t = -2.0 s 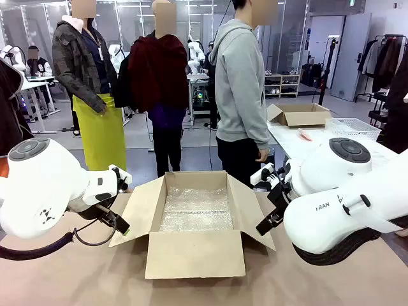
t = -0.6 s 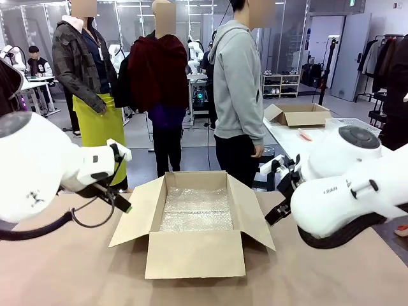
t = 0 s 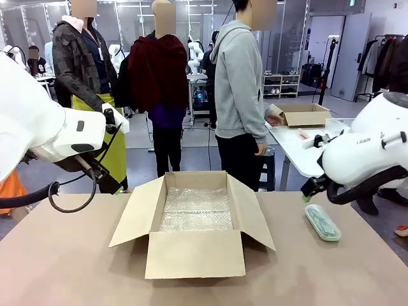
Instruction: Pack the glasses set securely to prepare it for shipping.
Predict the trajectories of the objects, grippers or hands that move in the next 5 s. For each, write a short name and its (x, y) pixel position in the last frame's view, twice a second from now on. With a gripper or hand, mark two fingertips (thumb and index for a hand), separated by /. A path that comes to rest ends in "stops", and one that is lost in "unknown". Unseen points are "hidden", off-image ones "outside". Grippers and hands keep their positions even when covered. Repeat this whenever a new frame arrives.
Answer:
green glasses case: (323, 222) (323, 222) (323, 222) (323, 222) (323, 222) (323, 223) (323, 224) (323, 224) (323, 201) (319, 191) (306, 183)
pink glasses case: (303, 135) (302, 134) (295, 128) (288, 117) (287, 112) (284, 113) (285, 106) (282, 103) (282, 99) (279, 96) hidden
hand on the left: (265, 152)/(256, 155) (293, 143)/(286, 148) (335, 127)/(333, 133) (351, 119)/(352, 125) (350, 114)/(351, 119) (321, 109)/(322, 115) (295, 102)/(295, 108) (286, 98)/(285, 104) (293, 97)/(296, 103) (286, 95)/(288, 101) outside
hand on the right: (280, 117)/(282, 124) (295, 124)/(295, 132) (293, 128)/(294, 132) outside outside (283, 111)/(286, 117) (283, 108)/(285, 112) (279, 104)/(282, 108) outside outside outside
robot's right gripper: (332, 193)/(307, 199) (353, 204)/(328, 208) (351, 210)/(326, 212) (349, 211)/(324, 212) (339, 217)/(314, 218) (331, 224)/(307, 224) (328, 226)/(311, 226) (326, 226)/(314, 226) (327, 206)/(310, 207) (324, 193)/(307, 196) (324, 193)/(308, 196)

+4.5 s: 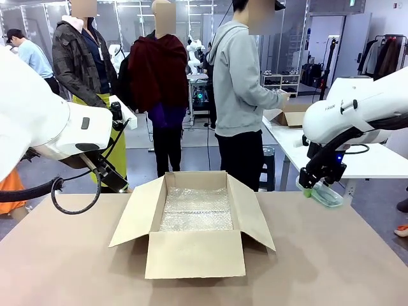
green glasses case: (319, 191) (306, 183) (293, 174) (259, 166) (221, 170) (208, 184) (204, 190) (201, 196) (198, 201) stops
pink glasses case: (279, 96) hidden hidden hidden hidden hidden hidden hidden (249, 120) (236, 123) (249, 122)
hand on the left: (286, 95)/(288, 101) outside outside outside outside outside outside outside (245, 118)/(247, 124) (230, 120)/(232, 126) (244, 122)/(245, 127)
hand on the right: outside outside outside outside outside outside outside outside (252, 115)/(256, 120) (244, 117)/(245, 124) (256, 116)/(258, 122)
robot's right gripper: (324, 193)/(307, 196) (324, 193)/(308, 196) (293, 174)/(284, 181) (258, 167)/(255, 175) (220, 170)/(219, 179) (207, 183)/(206, 193) (195, 191)/(194, 200) (197, 191)/(195, 204) stops

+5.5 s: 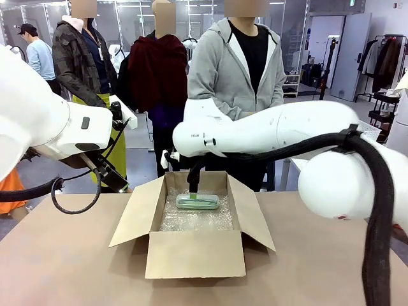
pink glasses case: hidden (269, 130) (274, 126) (271, 127) (266, 129) (260, 131) stops
hand on the left: (256, 115)/(258, 120) (267, 132)/(270, 136) (267, 126)/(269, 133) (265, 126)/(266, 133) (261, 126)/(263, 134) (256, 126)/(258, 135) stops
hand on the right: outside (280, 128)/(279, 134) (284, 120)/(282, 130) outside (276, 125)/(272, 136) (270, 129)/(264, 139) stops
robot's right gripper: (194, 184)/(193, 198) (204, 165)/(201, 180) (237, 151)/(228, 164) (290, 153)/(273, 169) (338, 175)/(315, 186) (351, 178)/(326, 188) stops

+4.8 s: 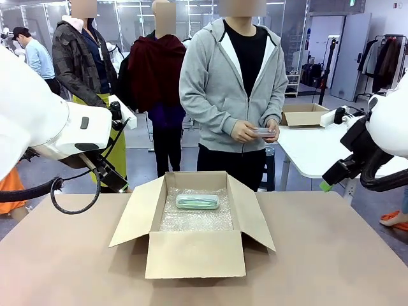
pink glasses case: (261, 132) (261, 132) (261, 132) (261, 132) (261, 131) (264, 131) (265, 132) (264, 132) (263, 132) (259, 133) (253, 136)
hand on the left: (257, 128)/(258, 136) (257, 128)/(258, 136) (257, 128)/(258, 135) (257, 128)/(258, 135) (256, 127)/(258, 134) (259, 129)/(261, 136) (259, 129)/(261, 138) (259, 129)/(261, 137) (258, 129)/(260, 137) (256, 128)/(258, 137) (252, 137)/(254, 143)
hand on the right: (270, 129)/(265, 140) (270, 129)/(265, 140) (270, 129)/(265, 140) (270, 129)/(265, 139) (269, 128)/(265, 139) (275, 129)/(268, 138) (277, 129)/(269, 137) (276, 129)/(268, 137) (275, 129)/(267, 138) (272, 130)/(263, 140) (258, 130)/(256, 140)

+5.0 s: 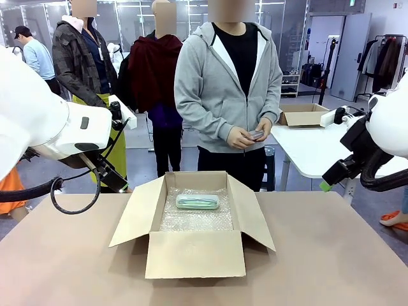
pink glasses case: (253, 136) (251, 141) (260, 154) (297, 190) (303, 209) (302, 215) stops
hand on the left: (252, 137)/(254, 143) (247, 140)/(249, 147) (228, 149)/(229, 157) (178, 165)/(176, 170) (175, 161)/(172, 165) (180, 164)/(178, 169) (189, 167)/(185, 173) (197, 171)/(192, 178) (193, 170)/(189, 175) (217, 168)/(213, 172) (236, 164)/(232, 168)
hand on the right: (258, 130)/(256, 140) (256, 134)/(260, 144) (262, 146)/(271, 153) (287, 183)/(303, 184) (291, 197)/(311, 198) (286, 193)/(305, 196) (276, 178)/(288, 181) (266, 164)/(271, 167) (263, 163)/(267, 166) (280, 145)/(290, 142) (282, 141)/(292, 141)
robot's right gripper: (349, 178)/(324, 188) (349, 178)/(324, 188) (349, 178)/(324, 188) (349, 178)/(324, 188) (349, 178)/(324, 188) (349, 178)/(324, 188) (349, 174)/(324, 182) (350, 179)/(324, 182) (334, 191)/(309, 192) (323, 203)/(298, 203) (312, 216)/(287, 216)

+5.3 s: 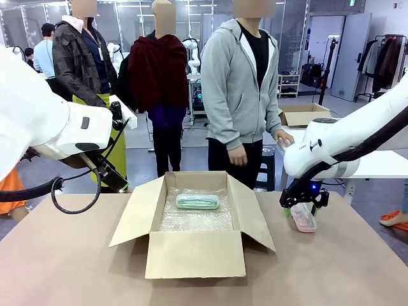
pink glasses case: (302, 215) (302, 215) (303, 215) (305, 214) (305, 191) (304, 193) (302, 195) (271, 191) (232, 186) (213, 197) (200, 211)
clear bubble wrap sheet: (298, 147) (292, 146) (284, 142) (288, 133) (295, 136) (291, 138) (288, 140) (286, 142) (285, 145) hidden hidden
hand on the left: (245, 161)/(242, 166) (263, 154)/(260, 160) (271, 150)/(268, 159) (275, 143)/(273, 152) (286, 131)/(286, 140) (284, 132)/(282, 140) (281, 132)/(279, 140) (280, 140)/(278, 149) (280, 150)/(277, 160) outside outside
hand on the right: (280, 142)/(289, 144) (281, 131)/(287, 135) (279, 117)/(283, 121) (290, 113)/(299, 111) outside outside outside outside (303, 138)/(311, 140) outside outside
robot's right gripper: (313, 216)/(287, 215) (311, 215)/(287, 215) (306, 217)/(293, 217) (310, 215)/(293, 214) (309, 194)/(292, 195) (310, 194)/(293, 194) (309, 195)/(292, 197) (275, 184)/(266, 191) (230, 184)/(224, 193) (201, 193)/(196, 202) (196, 210)/(191, 218)

